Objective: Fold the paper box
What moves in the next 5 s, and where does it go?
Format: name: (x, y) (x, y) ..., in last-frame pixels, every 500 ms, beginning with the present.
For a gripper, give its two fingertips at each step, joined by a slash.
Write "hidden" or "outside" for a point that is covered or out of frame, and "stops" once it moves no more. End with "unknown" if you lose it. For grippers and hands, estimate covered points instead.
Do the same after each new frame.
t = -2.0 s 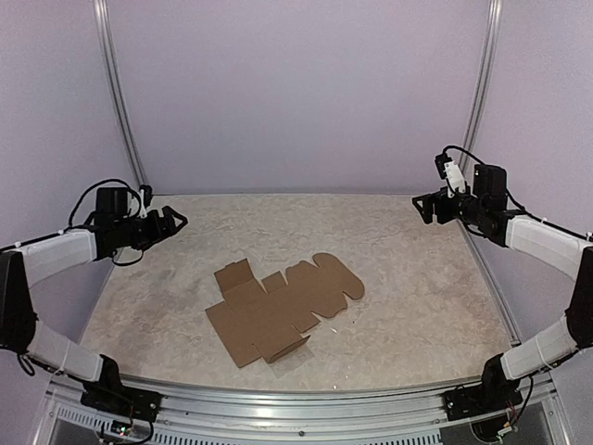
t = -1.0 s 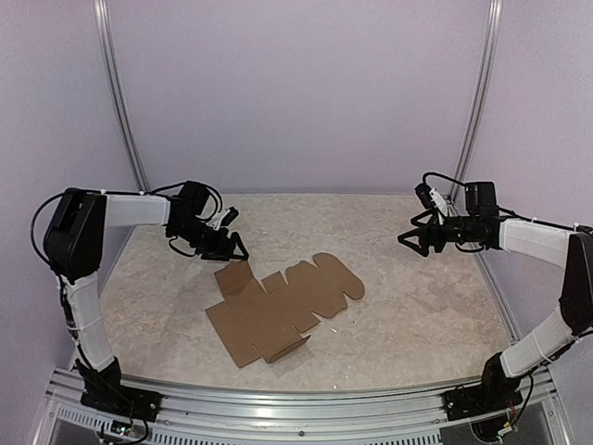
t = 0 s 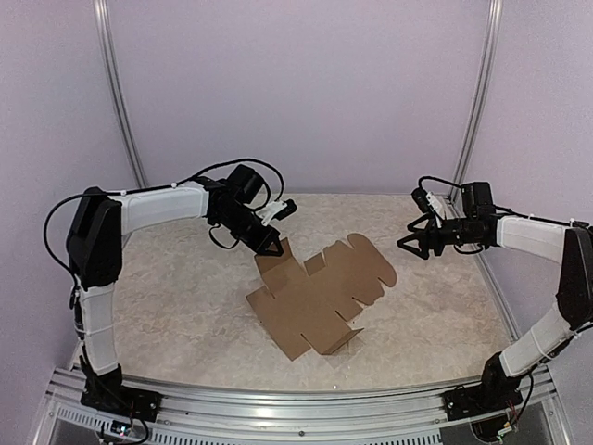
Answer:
brown cardboard box blank: (320, 292) (319, 302) (314, 303) (314, 303) (314, 303) (317, 301) (320, 289) (325, 268) (343, 326) stops
robot's left gripper: (280, 254)/(281, 254) (279, 267)/(279, 267) (270, 233)/(288, 246) (280, 328)/(309, 326) (275, 362)/(293, 339) (296, 358)/(304, 341) (269, 322)/(269, 321) (267, 283)/(267, 283) (256, 279)/(269, 278) (251, 251)/(267, 248) (267, 270)/(282, 265)
robot's right gripper: (399, 243)/(409, 227) (397, 244)/(406, 229) (394, 250)/(403, 235) (384, 257)/(391, 240) (384, 257)/(391, 240) (385, 254)/(391, 237) (385, 254)/(391, 237) (384, 257)/(389, 239) (378, 264)/(382, 246) (372, 260)/(383, 245) (376, 266)/(376, 265)

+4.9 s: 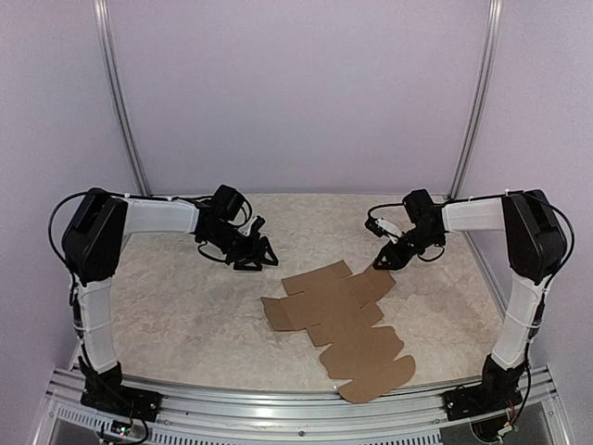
brown cardboard box blank: (343, 326) (356, 325) (358, 325) (361, 322) (361, 328) (360, 327) (360, 328) (362, 322) (362, 322) (365, 320) (369, 316)
robot's left gripper: (262, 269)/(277, 263) (273, 285)/(287, 278) (289, 289)/(297, 284) (299, 285)/(299, 285) (299, 292)/(299, 292) (298, 292)/(298, 292) (298, 292)/(298, 292) (299, 286)/(300, 286) (298, 288)/(298, 288) (298, 289)/(301, 288) (285, 279)/(293, 277)
robot's right gripper: (375, 266)/(378, 263) (376, 262)/(377, 261) (379, 260)/(380, 259) (378, 259)/(382, 256) (351, 246)/(358, 235) (347, 265)/(352, 258) (348, 264)/(351, 261) (344, 263)/(349, 257) (347, 264)/(348, 263) (341, 271)/(341, 270) (339, 267)/(339, 266)

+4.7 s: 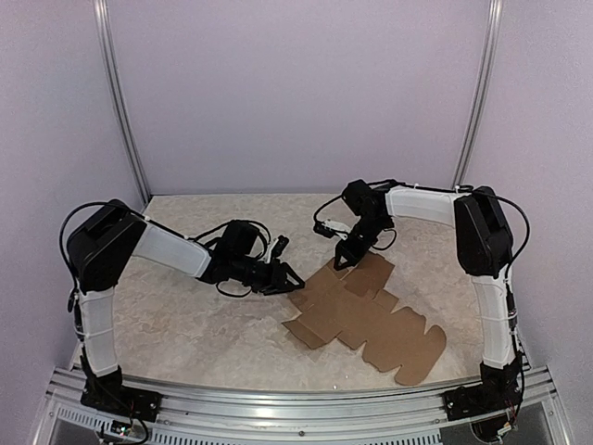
brown cardboard box blank: (367, 318) (370, 315) (373, 312) (369, 320) (364, 323) (364, 324) (364, 324) (358, 329) (351, 334) (345, 340) (344, 342)
robot's left gripper: (295, 288)/(303, 285) (299, 275)/(303, 275) (314, 285)/(316, 285) stops
robot's right gripper: (338, 268)/(338, 267) (339, 266)/(339, 266) (338, 267)/(339, 266) (334, 274)/(337, 270) (337, 271)/(341, 268) (346, 263)/(349, 261) (352, 260)/(354, 258) (346, 270)/(349, 267) (340, 272)/(343, 270) (336, 275)/(337, 275) (330, 287)/(332, 286)

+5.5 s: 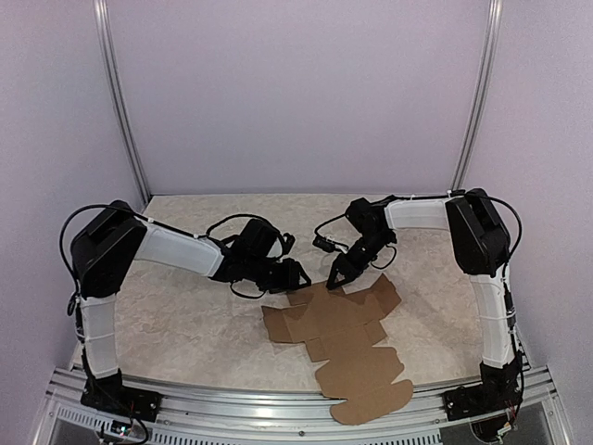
robot's left gripper: (297, 286)/(310, 283) (280, 294)/(284, 293) (283, 294)/(283, 294) (289, 284)/(290, 284) (309, 280)/(309, 280) (275, 296)/(275, 296) (281, 295)/(281, 295) (304, 277)/(304, 277) (306, 286)/(306, 286) (276, 298)/(276, 298) (285, 292)/(285, 292)

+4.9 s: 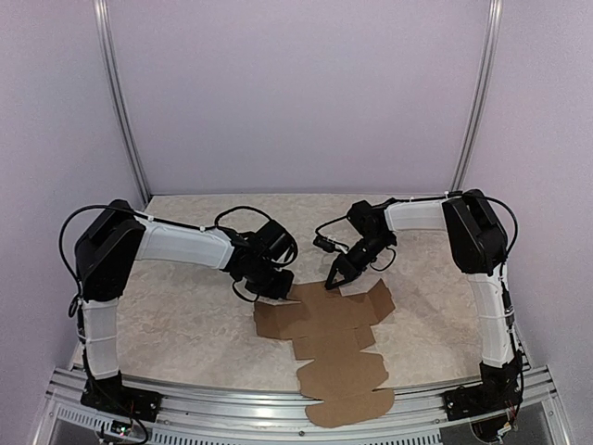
brown cardboard box blank: (332, 347) (332, 347) (332, 347) (337, 343) (339, 340) (339, 338) (339, 338) (339, 337) (340, 329) (344, 326) (349, 329)
robot's left gripper: (284, 294)/(284, 294) (301, 286)/(301, 286) (307, 292)/(307, 292) (316, 289)/(317, 289) (315, 278)/(319, 279) (285, 268)/(304, 272) (305, 332)/(323, 339) (297, 346)/(318, 345) (312, 336)/(325, 335) (320, 335)/(332, 335) (319, 332)/(326, 333)
robot's right gripper: (328, 289)/(330, 288) (328, 289)/(330, 288) (328, 289)/(330, 288) (339, 283)/(341, 283) (379, 260)/(382, 257) (391, 275)/(397, 266) (376, 315)/(378, 304) (341, 310)/(343, 302) (333, 303)/(335, 298) stops

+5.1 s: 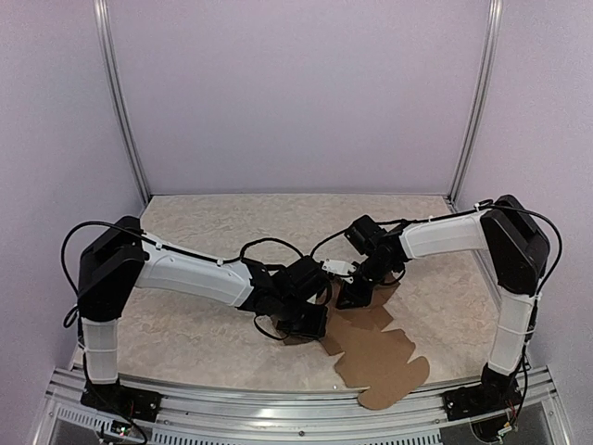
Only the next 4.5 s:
brown cardboard box blank: (350, 330) (341, 338) (339, 339) (335, 335) (327, 329) (324, 327) (323, 326) stops
robot's left gripper: (317, 332)/(323, 333) (300, 318)/(306, 320) (297, 299)/(311, 303) (285, 344)/(302, 346) (296, 332)/(314, 332) (280, 323)/(301, 323) (289, 321)/(308, 322) (304, 312)/(319, 313) (311, 309)/(324, 309) (316, 307)/(328, 307)
robot's right gripper: (339, 306)/(341, 299) (353, 321)/(354, 314) (351, 316)/(352, 310) (339, 312)/(340, 303) (330, 304)/(332, 296) (328, 304)/(330, 296) (327, 304)/(329, 296) (326, 303)/(329, 295) (329, 300)/(331, 293) (331, 298)/(334, 291)

